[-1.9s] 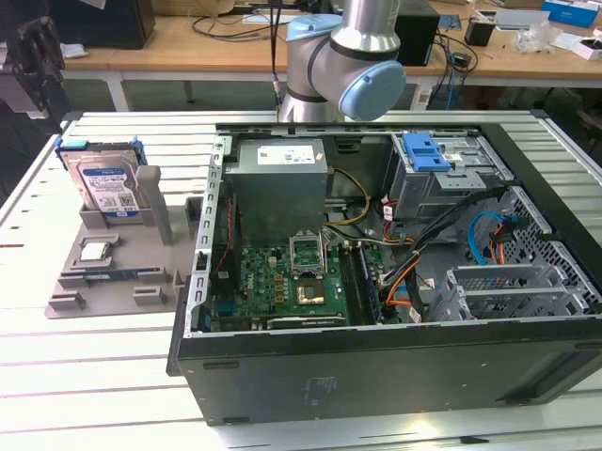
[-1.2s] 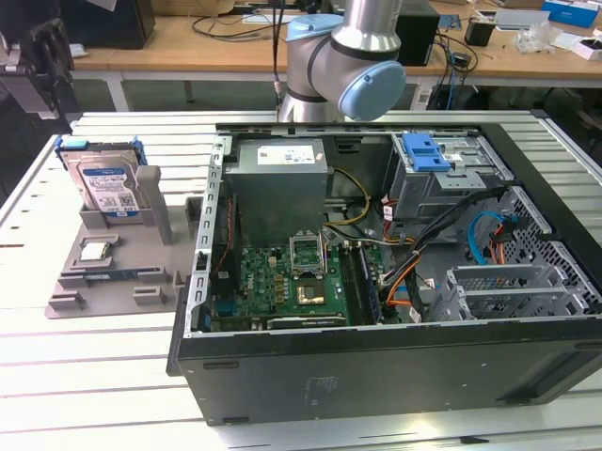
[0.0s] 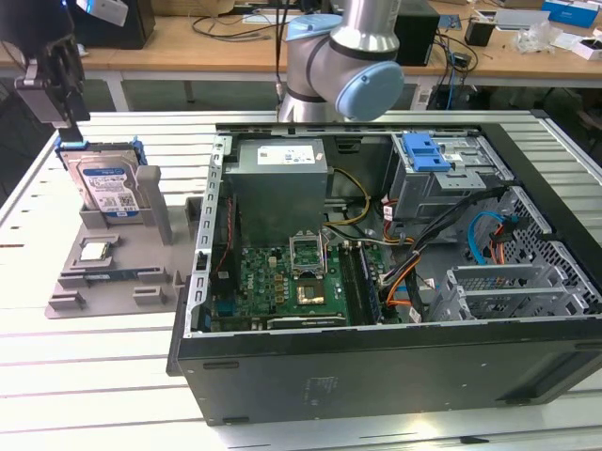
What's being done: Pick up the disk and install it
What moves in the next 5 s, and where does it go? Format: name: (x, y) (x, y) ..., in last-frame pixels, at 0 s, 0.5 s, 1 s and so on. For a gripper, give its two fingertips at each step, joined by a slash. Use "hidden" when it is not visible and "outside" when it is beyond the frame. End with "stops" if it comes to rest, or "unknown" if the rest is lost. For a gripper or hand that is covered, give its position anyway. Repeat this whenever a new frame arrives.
gripper: (83, 122)/(76, 142) (83, 128)/(77, 148) (86, 135)/(79, 154) (87, 142)/(81, 162) (90, 151)/(85, 170) (94, 158)/(89, 178) (95, 161)/(90, 181) (95, 161)/(90, 181) (95, 165)/(92, 179) stops

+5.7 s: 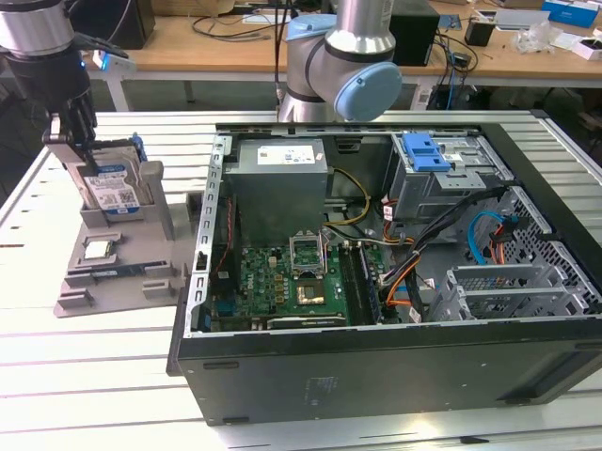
hard disk in blue caddy: (110, 180) (107, 173) (105, 166) (103, 160) (100, 154) (97, 146) (94, 138) (91, 129) (87, 121) (84, 113) (80, 105)
gripper: (94, 165)/(91, 177) (91, 157)/(88, 169) (88, 150)/(85, 162) (85, 142)/(81, 154) (81, 133)/(77, 145) (78, 126)/(74, 138) (74, 117)/(70, 128) (71, 108)/(66, 120) (67, 100)/(62, 111) (63, 91)/(59, 103) (60, 84)/(55, 95)

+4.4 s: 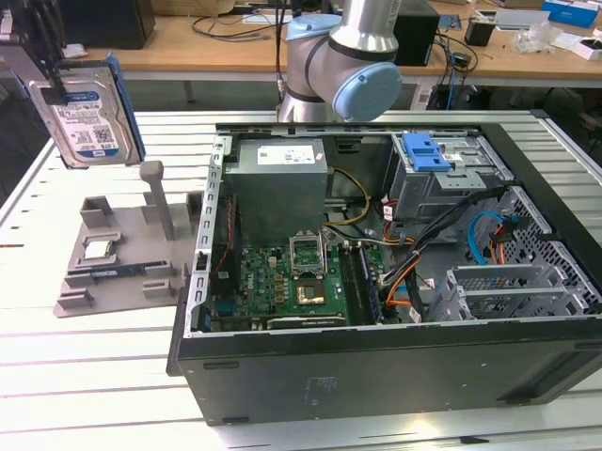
hard disk in blue caddy: (85, 115) (81, 106) (77, 97) (73, 87) (68, 76) (64, 65) (61, 55) (56, 45) (51, 28) (49, 23) (53, 21)
gripper: (64, 93)/(59, 104) (61, 85)/(56, 96) (57, 77)/(52, 88) (53, 66)/(47, 77) (47, 51)/(41, 62) (43, 42)/(37, 52) (38, 31)/(32, 41) (32, 17)/(25, 27) outside/(17, 7) outside outside

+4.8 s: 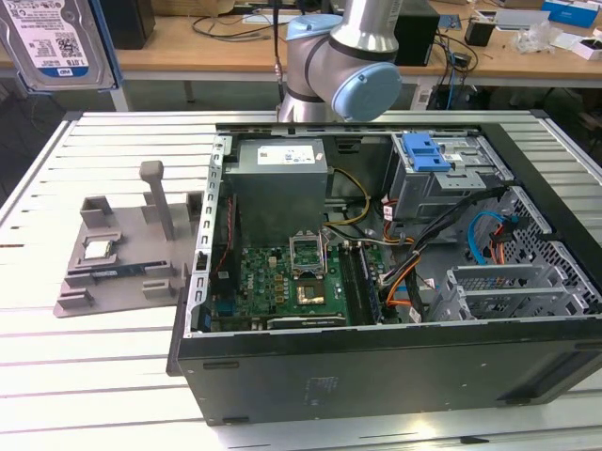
hard disk in blue caddy: (48, 21) (61, 21) (73, 22) (94, 23) (122, 23) (148, 24) (180, 24) (219, 24) (243, 24) (265, 25) (283, 25)
gripper: outside outside outside outside outside/(98, 0) outside/(135, 1) outside/(161, 1) outside/(206, 2) outside/(235, 3) outside/(261, 3) outside/(278, 4)

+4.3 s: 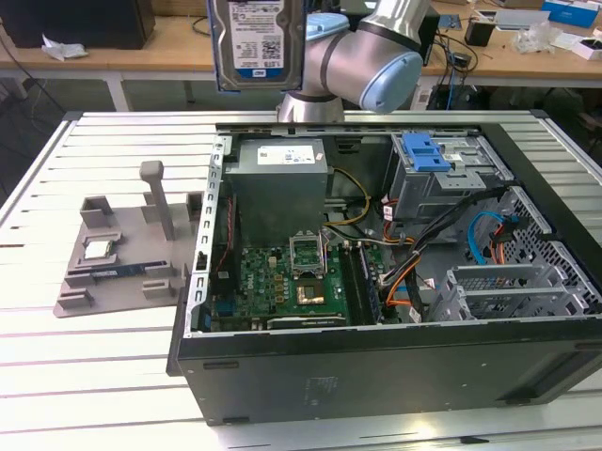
hard disk in blue caddy: (258, 24) (276, 25) (294, 25) (313, 25) (331, 25) (349, 26) (361, 28) (367, 30) (373, 35) (378, 38) (382, 42)
gripper: outside/(249, 3) outside/(271, 3) outside/(289, 4) outside/(307, 4) outside/(323, 5) outside/(339, 5) outside/(355, 6) (353, 0)/(359, 9) (359, 4)/(365, 13) (363, 7)/(370, 16) (368, 9)/(375, 19)

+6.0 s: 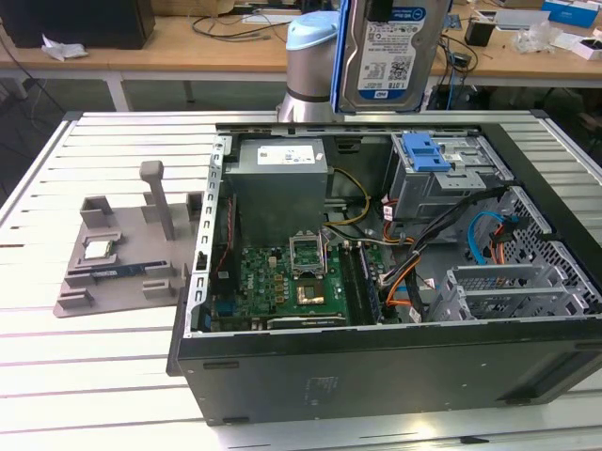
hard disk in blue caddy: (390, 47) (394, 49) (397, 51) (401, 53) (407, 57) (412, 59) (415, 61) (418, 62) (421, 64) (424, 65) (426, 66)
gripper: (377, 14)/(384, 24) (381, 16)/(388, 26) (384, 18)/(392, 29) (388, 20)/(396, 30) (394, 23)/(402, 34) (399, 25)/(407, 36) (402, 27)/(411, 38) (405, 28)/(414, 39) (408, 30)/(418, 41) (411, 31)/(420, 42) (414, 32)/(424, 44)

